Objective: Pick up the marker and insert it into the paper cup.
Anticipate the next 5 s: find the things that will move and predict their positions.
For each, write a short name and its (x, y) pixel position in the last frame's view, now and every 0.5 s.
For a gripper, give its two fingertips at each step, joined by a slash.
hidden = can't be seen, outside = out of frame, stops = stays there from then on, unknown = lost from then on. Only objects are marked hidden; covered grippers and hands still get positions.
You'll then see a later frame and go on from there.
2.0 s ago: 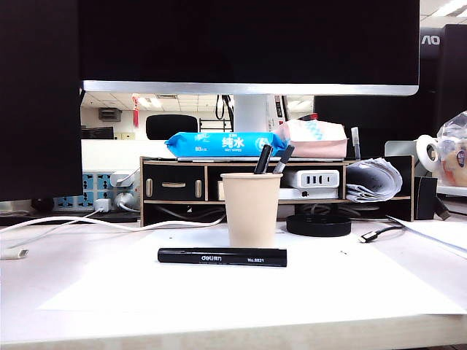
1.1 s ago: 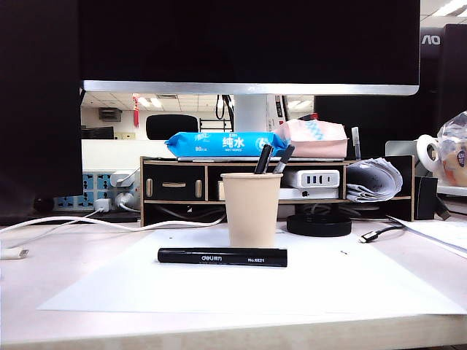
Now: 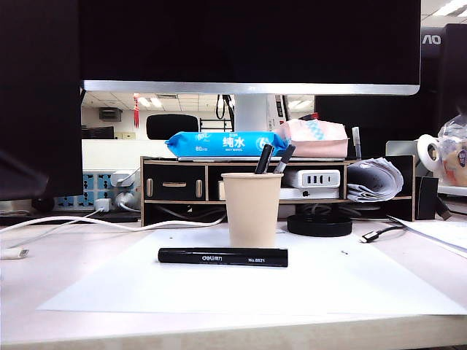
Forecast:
robot's left gripper: (50, 184)/(50, 184) (55, 167)/(55, 167) (48, 179)/(48, 179) (43, 190)/(43, 190) stops
robot's right gripper: (464, 99)/(465, 100) (405, 102)/(406, 104) (293, 146)/(294, 147) (229, 192)/(230, 192) (191, 188)/(192, 188) (171, 209)/(172, 209) (158, 223)/(160, 222) (155, 229)/(162, 224) (157, 246)/(165, 239) (164, 251)/(172, 243) (163, 257)/(171, 249)

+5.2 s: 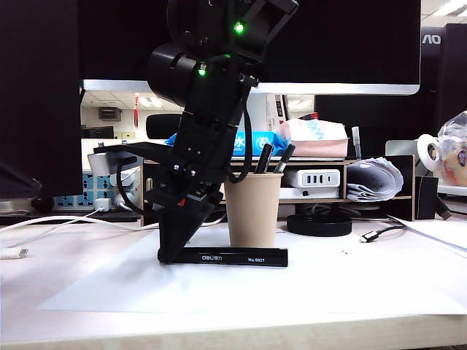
thick black Deli marker: (223, 257) (223, 256) (224, 255) (223, 256) (209, 224) (181, 154) (167, 94) (191, 75) (220, 82) (227, 92) (231, 85)
robot's left gripper: (43, 192)/(43, 192) (42, 192)/(42, 192) (42, 192)/(42, 192) (42, 192)/(42, 192) (42, 192)/(42, 192) (42, 192)/(42, 192) (48, 174)/(48, 174) stops
robot's right gripper: (164, 263)/(172, 255) (168, 263)/(175, 255) (169, 262)/(175, 256) (170, 260)/(174, 256) (156, 230)/(161, 227) (127, 132)/(133, 132) (117, 55)/(124, 60) (162, 36)/(170, 41) (184, 60)/(190, 65) (195, 68)/(201, 73) (196, 49)/(202, 56)

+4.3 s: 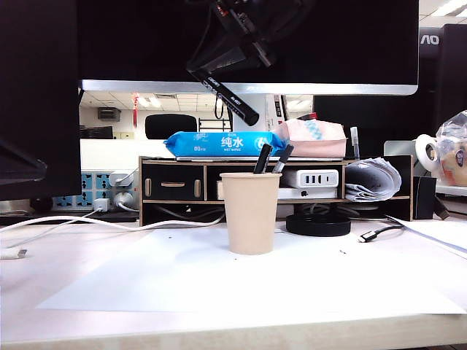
thick black Deli marker: (225, 95) (229, 88) (234, 81) (236, 84) (234, 76) (252, 108) (247, 117) (245, 122) (249, 138) (249, 148) (248, 155)
robot's right gripper: (190, 69)/(196, 74) (197, 59)/(203, 65) (203, 25)/(209, 33) (208, 40)/(213, 47) (212, 31)/(218, 37) (234, 62)/(240, 67) (232, 73)/(238, 78) (235, 78)/(241, 83) (236, 95)/(242, 100) (235, 113)/(242, 118) (234, 114)/(240, 118)

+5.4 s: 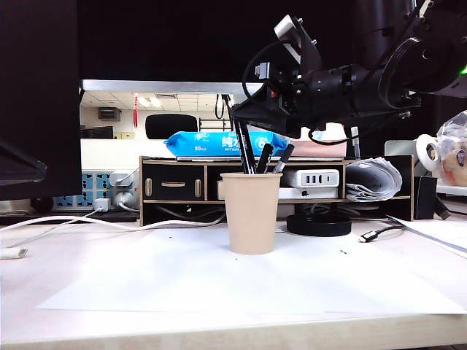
thick black Deli marker: (247, 157) (242, 175) (239, 189) stops
robot's left gripper: (48, 174)/(48, 174) (48, 174)/(48, 174) (47, 173)/(47, 173) (43, 173)/(43, 173) (43, 173)/(43, 173) (43, 173)/(43, 173) (43, 173)/(43, 173) (43, 173)/(43, 173) (43, 173)/(43, 173) (43, 173)/(43, 173) (36, 146)/(36, 146)
robot's right gripper: (233, 113)/(239, 118) (230, 111)/(240, 118) (231, 97)/(232, 97) (243, 40)/(243, 41) outside outside outside outside (457, 95)/(458, 96) (464, 123)/(465, 123) (464, 127)/(465, 127)

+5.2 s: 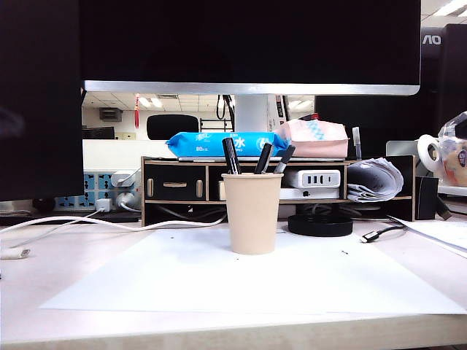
robot's left gripper: (25, 128)/(25, 128) outside outside outside outside stops
robot's right gripper: (464, 127)/(465, 127) (464, 127)/(466, 127) (464, 127)/(466, 127) (464, 127)/(466, 127) (464, 127)/(466, 127) (464, 127)/(466, 127) (465, 127)/(466, 127) outside outside outside outside

